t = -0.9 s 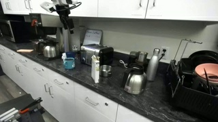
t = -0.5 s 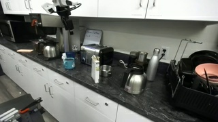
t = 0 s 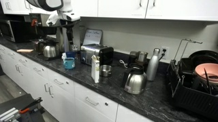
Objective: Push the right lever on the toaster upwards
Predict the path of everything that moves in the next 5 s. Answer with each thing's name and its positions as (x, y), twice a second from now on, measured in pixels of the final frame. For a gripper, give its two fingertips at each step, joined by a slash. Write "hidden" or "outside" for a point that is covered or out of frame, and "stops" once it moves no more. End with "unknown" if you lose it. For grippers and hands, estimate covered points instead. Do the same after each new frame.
gripper: (72, 44)/(72, 38) (73, 44)/(73, 38) (75, 48)/(77, 42) (75, 57)/(80, 51) (75, 58)/(80, 51) (75, 59)/(81, 52) (78, 62)/(83, 56) (80, 64)/(85, 58) (80, 64)/(85, 58) (83, 63)/(87, 58) (87, 63)/(88, 61)

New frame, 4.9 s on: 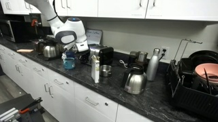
gripper: (86, 63)/(88, 61) (88, 62)/(88, 62) (90, 63)/(90, 63) (92, 63)/(92, 63) (92, 64)/(92, 64) (93, 63)/(93, 63) (96, 61)/(96, 61) (98, 58)/(98, 58) (99, 53)/(99, 53) (96, 47)/(99, 43) (85, 49)/(91, 41)

